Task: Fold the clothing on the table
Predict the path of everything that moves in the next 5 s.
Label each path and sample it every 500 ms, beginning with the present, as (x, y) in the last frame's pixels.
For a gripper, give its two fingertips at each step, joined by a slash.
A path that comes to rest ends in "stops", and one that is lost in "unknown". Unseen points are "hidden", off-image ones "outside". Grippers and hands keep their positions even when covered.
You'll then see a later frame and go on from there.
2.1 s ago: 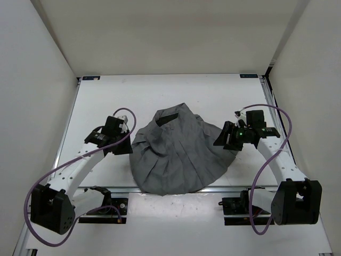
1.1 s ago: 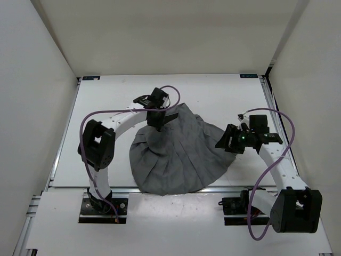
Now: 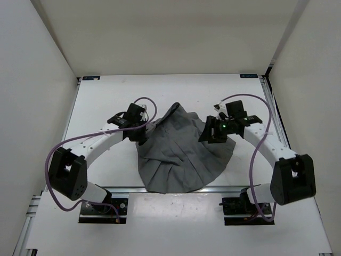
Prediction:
grey pleated skirt: (182, 151) (178, 151) (178, 151) (177, 150) (179, 149) (196, 142) (188, 128) (169, 147) (175, 162) (178, 162) (165, 151)
robot's left gripper: (144, 140)/(144, 140) (135, 134)/(135, 134) (133, 135)/(133, 135) (132, 136)/(132, 136) (130, 136)/(130, 136) (135, 126)/(138, 126) (124, 143)/(126, 142) (118, 141)/(120, 140) (122, 140)/(123, 140) (143, 131)/(144, 130) (127, 133)/(127, 132)
robot's right gripper: (199, 140)/(207, 142) (169, 129)/(177, 125) (160, 132)/(166, 127) (161, 132)/(161, 132) (170, 118)/(170, 118) (200, 106)/(201, 106) (155, 101)/(155, 101) (192, 92)/(192, 92) (219, 131)/(219, 131) (211, 125)/(211, 125) (195, 104)/(195, 104)

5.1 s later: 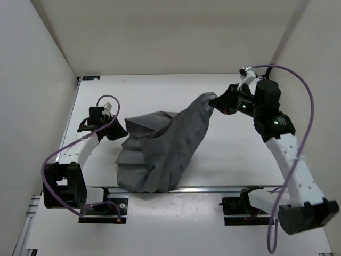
grey pleated skirt: (162, 148) (170, 155) (176, 157) (176, 157) (176, 158) (175, 153) (172, 132) (175, 112) (175, 121) (179, 129) (182, 104)
robot's left gripper: (127, 134)/(127, 134) (134, 134)/(137, 133) (152, 143)/(157, 140) (159, 147)/(162, 144) (165, 149)/(167, 147) (167, 137)/(167, 137) (148, 98)/(148, 98) (147, 82)/(147, 82) (122, 78)/(122, 78) (142, 92)/(142, 92) (140, 54)/(140, 54)
robot's right gripper: (210, 102)/(210, 101) (216, 131)/(216, 131) (217, 128)/(217, 128) (217, 129)/(217, 129) (218, 130)/(219, 130) (220, 130)/(221, 130) (226, 104)/(226, 104) (226, 94)/(226, 94) (244, 95)/(245, 95) (220, 97)/(221, 97) (227, 61)/(227, 61)

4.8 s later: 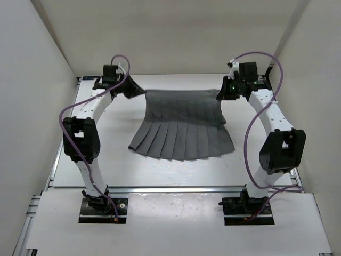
grey pleated skirt: (182, 127) (182, 81) (184, 150) (183, 169) (186, 166) (186, 165) (186, 165) (183, 158) (178, 141) stops
robot's left gripper: (144, 91)/(144, 91) (139, 63)/(139, 63) (143, 150)/(143, 150) (141, 149)/(141, 149) (151, 137)/(151, 137) (152, 113)/(156, 111) (161, 146)/(161, 146) (153, 148)/(153, 148) (147, 139)/(147, 139) (140, 125)/(142, 124) (137, 137)/(139, 137)
robot's right gripper: (219, 97)/(219, 97) (226, 73)/(226, 73) (218, 155)/(218, 155) (221, 165)/(221, 165) (225, 165)/(225, 165) (232, 149)/(241, 153) (228, 173)/(228, 173) (216, 161)/(216, 161) (212, 121)/(215, 122) (226, 140)/(235, 146) (218, 134)/(225, 143)

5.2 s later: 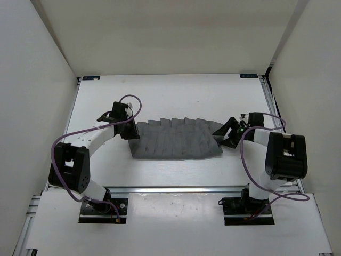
grey pleated skirt: (176, 139) (179, 139) (185, 139) (174, 135) (159, 136) (155, 137) (162, 137) (176, 136) (173, 137) (170, 137) (168, 139)
robot's left gripper: (137, 137)/(139, 137) (139, 142)/(139, 142) (151, 150)/(151, 150) (152, 144)/(153, 144) (150, 142)/(151, 142) (133, 133)/(134, 132) (122, 146)/(122, 146) (149, 145)/(149, 145) (155, 146)/(155, 146) (150, 147)/(150, 147) (134, 124)/(134, 124)
robot's right gripper: (213, 134)/(220, 142) (214, 140)/(214, 140) (215, 130)/(215, 130) (196, 120)/(196, 120) (158, 125)/(158, 125) (177, 125)/(177, 125) (185, 125)/(185, 125) (208, 124)/(208, 124) (180, 122)/(180, 122) (154, 128)/(158, 128) (171, 110)/(171, 110)

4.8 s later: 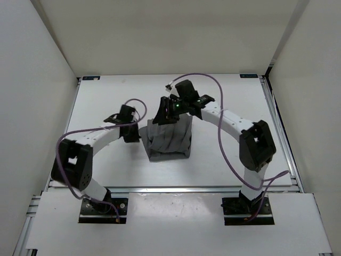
robot's left gripper: (138, 141)/(138, 141) (159, 127)/(161, 127) (153, 131)/(159, 130) (152, 135)/(158, 134) (151, 131)/(151, 131) (143, 143)/(147, 142) (145, 126)/(149, 124) (152, 127)/(157, 126) (156, 130)/(156, 130) (148, 124)/(148, 124) (134, 142)/(134, 142)
robot's right gripper: (153, 122)/(158, 123) (178, 120)/(178, 120) (180, 123)/(180, 123) (182, 124)/(182, 124) (183, 129)/(183, 129) (176, 136)/(178, 136) (176, 139)/(178, 140) (177, 131)/(180, 131) (180, 132)/(182, 132) (176, 139)/(178, 140) (174, 139)/(176, 140)

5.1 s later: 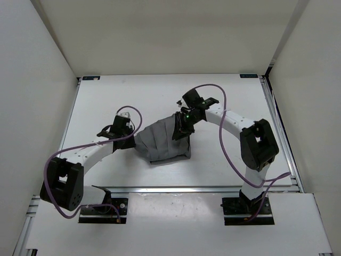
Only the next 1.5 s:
robot's left gripper: (131, 145)/(134, 144) (150, 129)/(150, 129) (147, 159)/(147, 159) (127, 137)/(131, 135)
robot's right gripper: (173, 139)/(175, 139) (174, 133)/(176, 133) (191, 135)/(193, 136) (206, 125)/(213, 128)

